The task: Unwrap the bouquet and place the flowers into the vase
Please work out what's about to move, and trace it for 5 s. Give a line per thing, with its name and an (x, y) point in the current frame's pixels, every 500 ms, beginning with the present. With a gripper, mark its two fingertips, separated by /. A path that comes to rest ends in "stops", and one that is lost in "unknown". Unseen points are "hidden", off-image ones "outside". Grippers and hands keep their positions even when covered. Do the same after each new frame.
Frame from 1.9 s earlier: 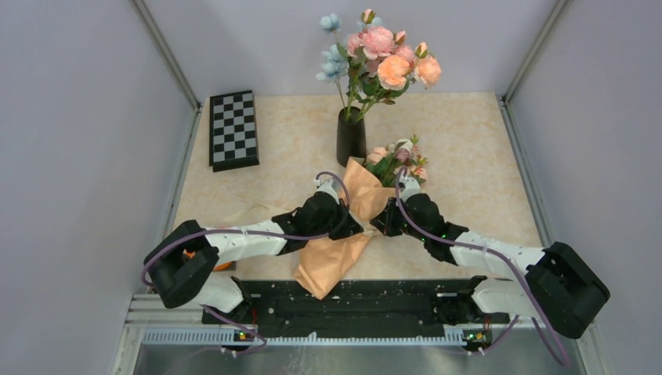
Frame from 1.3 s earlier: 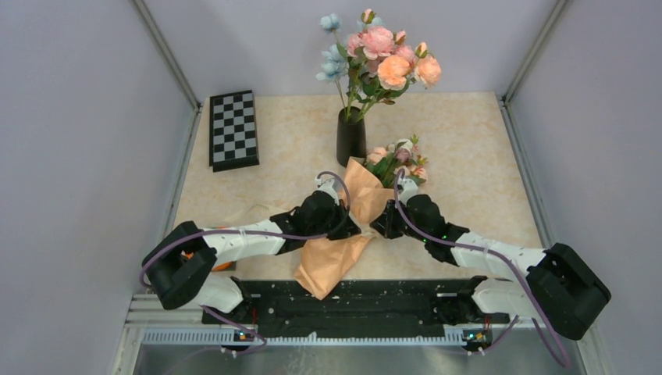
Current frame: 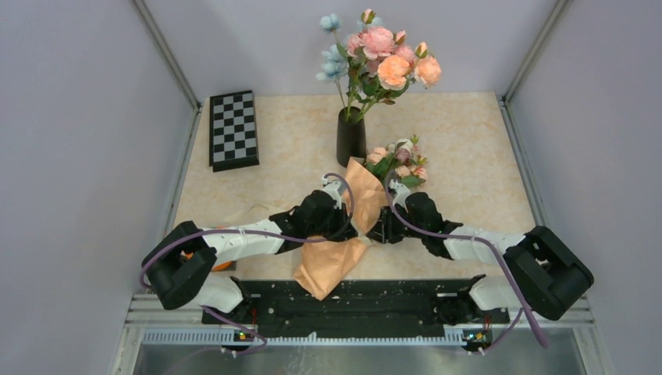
cream ribbon: (352, 228) (352, 229) (352, 230) (352, 231) (352, 230) (352, 228) (351, 224) (349, 220) (343, 216) stops
robot's left gripper: (357, 234)/(357, 234) (357, 234)/(357, 234) (355, 233)/(358, 233) (356, 237)/(365, 236) (360, 242)/(363, 242) (360, 242)/(360, 242) (345, 237)/(345, 237) (327, 214)/(327, 214) (305, 201)/(305, 201) (287, 203)/(287, 203) (273, 208)/(291, 199)
robot's right gripper: (367, 234)/(372, 233) (363, 238)/(368, 236) (364, 236)/(364, 236) (364, 235)/(364, 234) (364, 233)/(364, 233) (369, 224)/(370, 224) (380, 222)/(380, 222) (390, 224)/(390, 224) (400, 226)/(400, 226) (407, 232)/(407, 232) (405, 232)/(415, 233)

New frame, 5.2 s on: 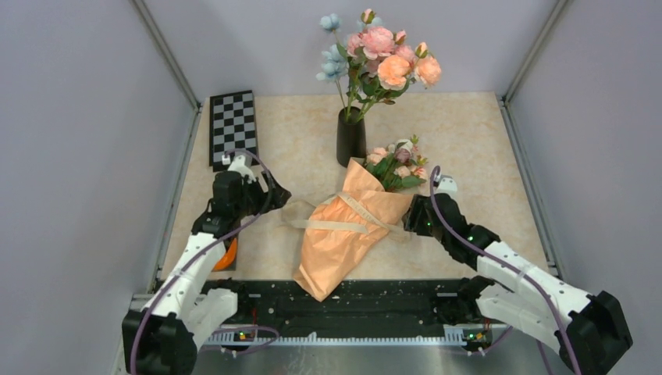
cream ribbon: (343, 218) (348, 218) (350, 218) (350, 218) (350, 218) (355, 216) (355, 215) (355, 215) (356, 213) (352, 197) (350, 195)
robot's left gripper: (269, 200)/(290, 194) (324, 219)/(340, 231) (336, 217)/(352, 233) (339, 221)/(348, 229) (342, 219)/(343, 220) (338, 218)/(349, 227) (340, 221)/(348, 227) (341, 224)/(343, 225) (338, 218)/(338, 218) (316, 197)/(316, 197) (271, 177)/(271, 177)
robot's right gripper: (404, 217)/(419, 219) (390, 217)/(403, 217) (377, 215)/(389, 213) (372, 217)/(383, 215) (367, 214)/(377, 211) (353, 206)/(363, 203) (348, 205)/(358, 201) (348, 200)/(348, 200) (354, 198)/(354, 198) (383, 187)/(383, 187) (415, 169)/(415, 169)

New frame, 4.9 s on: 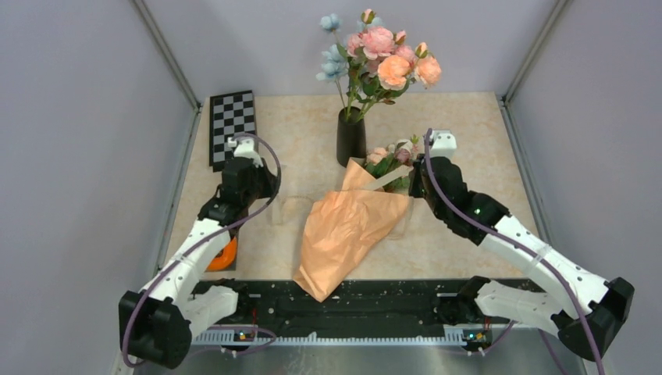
cream ribbon: (350, 196) (354, 191) (361, 199) (361, 199) (361, 199) (361, 199) (361, 199) (361, 199) (362, 199) (365, 200) (372, 204)
robot's left gripper: (276, 179)/(276, 179) (242, 176)/(242, 176) (233, 182)/(243, 174) (244, 189)/(265, 175) (283, 207)/(303, 200) (294, 208)/(312, 202) (304, 213)/(323, 209) (312, 217)/(331, 214) (317, 221)/(330, 219) (321, 220)/(324, 219) (323, 218)/(323, 218)
robot's right gripper: (412, 173)/(412, 173) (438, 156)/(439, 156) (439, 184)/(461, 188) (412, 189)/(435, 191) (421, 193)/(435, 201) (417, 187)/(428, 196) (418, 191)/(426, 196) (419, 188)/(427, 194) (418, 188)/(425, 193) (427, 188)/(427, 188) (444, 186)/(453, 193)

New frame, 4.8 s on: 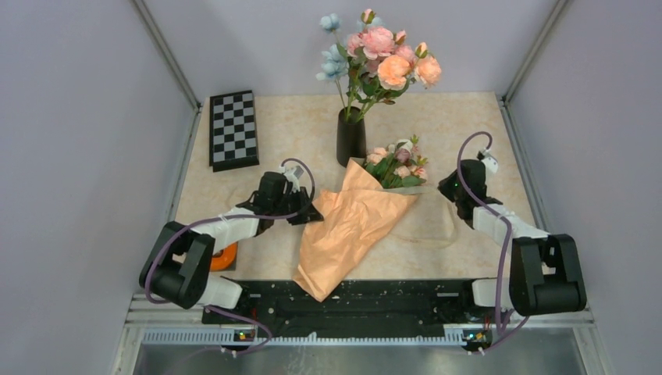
peach wrapping paper: (346, 227) (346, 225) (345, 224) (345, 224) (347, 221) (350, 216) (354, 211) (353, 208) (351, 205) stops
small pink flower bouquet: (390, 172) (390, 172) (390, 172) (390, 172) (392, 171) (396, 170) (400, 169) (403, 167) stops
cream ribbon: (372, 204) (372, 204) (375, 205) (385, 207) (392, 210) (393, 213) stops
robot's left gripper: (321, 218)/(323, 218) (324, 214)/(324, 214) (326, 208)/(326, 208) (324, 209)/(324, 209) (324, 209)/(324, 209) (328, 208)/(328, 208) (336, 197)/(336, 197) (330, 188)/(341, 188) (299, 195)/(322, 193) (296, 222)/(314, 218) (306, 220)/(310, 219)
robot's right gripper: (442, 182)/(444, 184) (441, 192)/(454, 200) (446, 197)/(447, 198) (484, 195)/(484, 195) (505, 202)/(505, 203) (473, 184)/(490, 201) (413, 204)/(428, 215) (403, 205)/(415, 215) (398, 200)/(407, 208) (391, 197)/(397, 203) (395, 193)/(403, 200)

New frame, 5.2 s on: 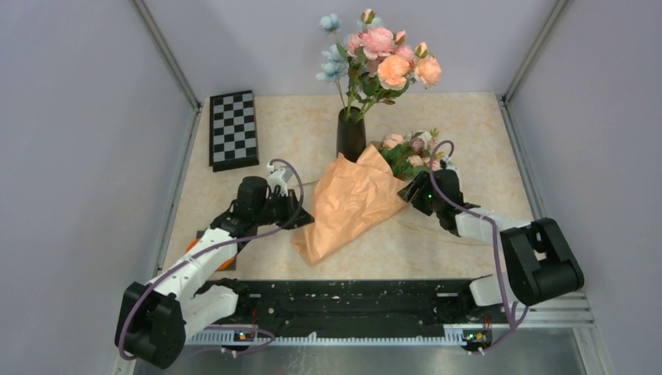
peach wrapping paper: (351, 201) (359, 206) (364, 210) (369, 222) (369, 228) (369, 229) (369, 228) (368, 228) (365, 224) (361, 219) (358, 216)
small pink flower bouquet: (402, 163) (402, 163) (402, 163) (402, 163) (402, 163) (403, 162) (404, 162) (405, 162) (409, 163) (414, 164) (417, 165)
robot's left gripper: (314, 219)/(314, 219) (337, 241)/(338, 241) (338, 255)/(349, 268) (332, 228)/(350, 245) (292, 231)/(315, 225) (289, 237)/(306, 230) (289, 242)/(299, 237) (295, 237)/(295, 237) (291, 215)/(291, 215) (284, 198)/(297, 193) (305, 217)/(320, 213)
robot's right gripper: (399, 193)/(411, 200) (420, 187)/(439, 196) (427, 183)/(450, 191) (399, 190)/(417, 191) (394, 225)/(408, 229) (393, 227)/(406, 231) (392, 229)/(405, 233) (391, 234)/(403, 238) (385, 237)/(398, 241) (371, 230)/(384, 231) (360, 240)/(371, 240)

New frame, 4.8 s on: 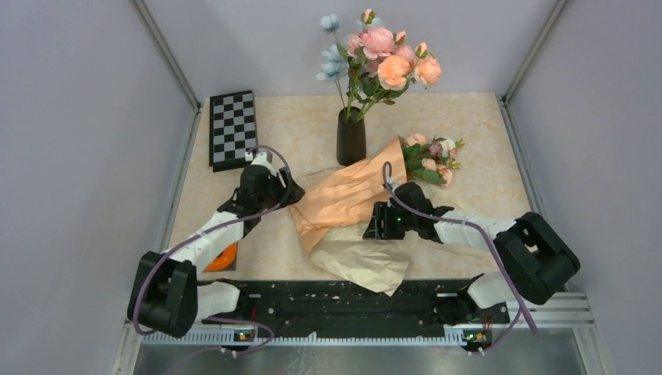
peach wrapping paper: (358, 215) (359, 218) (359, 219) (361, 219) (362, 220) (365, 220) (374, 225) stops
robot's left gripper: (288, 197)/(304, 192) (315, 241)/(329, 237) (312, 250)/(326, 246) (304, 220)/(328, 220) (304, 223)/(327, 222) (313, 235)/(334, 236) (329, 251)/(348, 256) (324, 222)/(347, 231) (310, 197)/(335, 212) (297, 184)/(324, 196) (299, 177)/(326, 189)
robot's right gripper: (363, 236)/(375, 236) (365, 250)/(376, 249) (379, 261)/(391, 262) (387, 222)/(402, 226) (397, 211)/(411, 214) (390, 208)/(401, 210) (386, 202)/(393, 204) (378, 182)/(385, 184) (375, 177)/(382, 179) (378, 174)/(385, 177) (400, 180)/(414, 184)

